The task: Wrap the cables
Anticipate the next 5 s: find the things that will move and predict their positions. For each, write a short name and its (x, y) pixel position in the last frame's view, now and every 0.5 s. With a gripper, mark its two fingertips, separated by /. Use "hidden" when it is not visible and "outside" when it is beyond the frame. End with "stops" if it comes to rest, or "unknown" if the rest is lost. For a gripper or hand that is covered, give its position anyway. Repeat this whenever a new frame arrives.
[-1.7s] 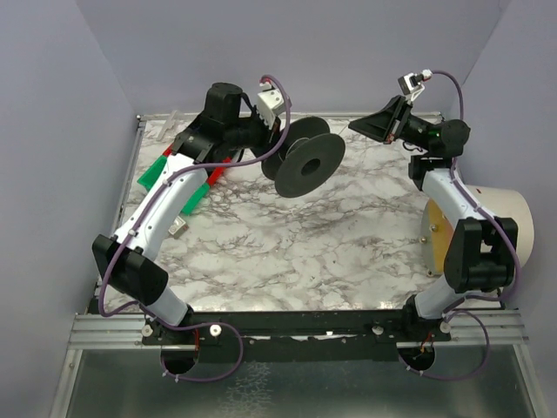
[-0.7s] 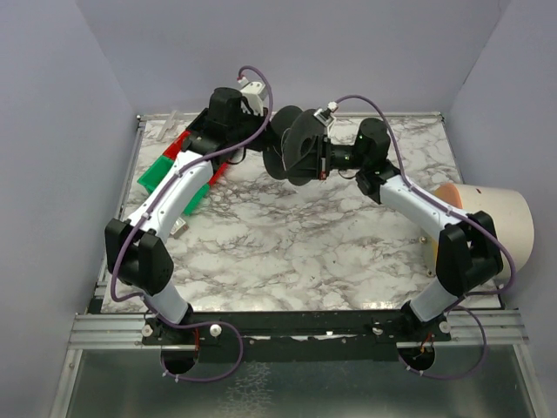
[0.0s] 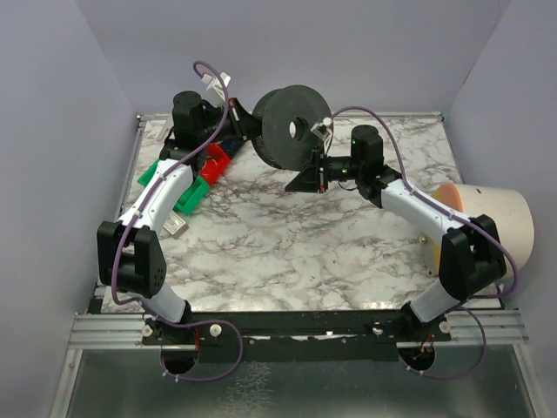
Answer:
black cable spool: (291, 128) (288, 145) (288, 153) (290, 154) (291, 153) (290, 153) (289, 154) (290, 154) (293, 155) stops
robot's left gripper: (272, 125)/(272, 125) (268, 142)/(268, 142) (269, 154)/(269, 154) (270, 153)/(270, 153) (270, 153)/(270, 153) (270, 153)/(270, 153) (270, 154)/(270, 154) (270, 155)/(270, 155) (272, 154)/(272, 154) stops
robot's right gripper: (286, 189)/(286, 189) (300, 185)/(301, 182) (310, 186)/(313, 179) (311, 192)/(314, 180) (310, 187)/(312, 174) (305, 175)/(309, 162) (297, 181)/(300, 168) (300, 179)/(300, 179) (332, 166)/(332, 166) (349, 158)/(349, 158) (357, 149)/(357, 149)

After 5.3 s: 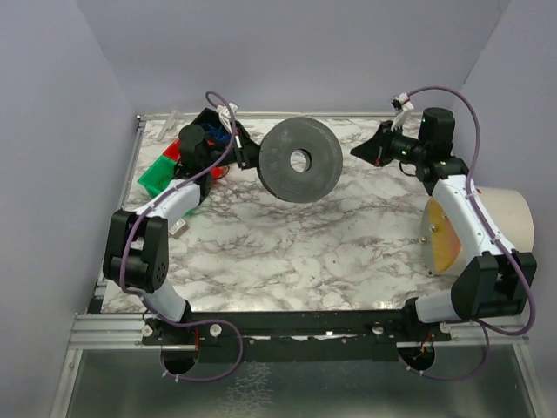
black cable spool: (300, 159) (319, 186) (320, 204) (316, 209) (313, 207) (311, 206) (311, 208) (310, 209) (308, 205) (303, 201) (303, 201)
robot's left gripper: (280, 155)/(280, 155) (303, 173)/(303, 173) (302, 191)/(302, 191) (302, 194)/(302, 194) (300, 194)/(300, 194) (298, 193)/(298, 193) (296, 195)/(296, 195) (296, 195)/(296, 195) (290, 192)/(290, 192) (286, 195)/(286, 195) (279, 200)/(285, 197)
robot's right gripper: (352, 151)/(352, 151) (346, 140)/(346, 140) (337, 153)/(337, 153) (314, 169)/(314, 169) (297, 186)/(297, 186) (291, 186)/(291, 186) (288, 193)/(288, 193) (293, 195)/(293, 195) (292, 226)/(292, 226) (305, 243)/(303, 239) (319, 211)/(321, 199)

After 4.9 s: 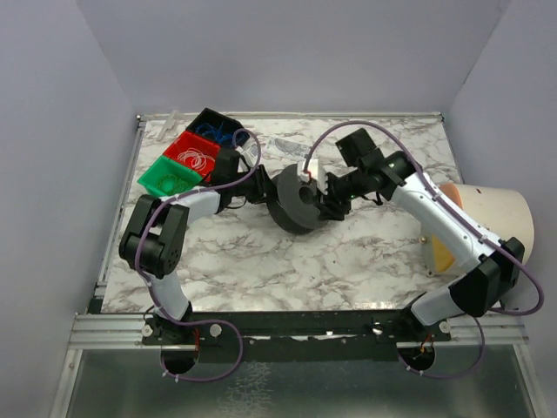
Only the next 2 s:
black cable spool: (298, 199) (315, 206) (319, 208) stops
robot's left gripper: (281, 197)/(285, 196) (264, 197)/(278, 193) (252, 186)/(275, 186) (213, 149)/(242, 165) (197, 193)/(224, 215)
robot's right gripper: (317, 219)/(318, 207) (320, 204)/(324, 193) (332, 204)/(345, 180) (367, 202)/(395, 178) (396, 212)/(432, 191)

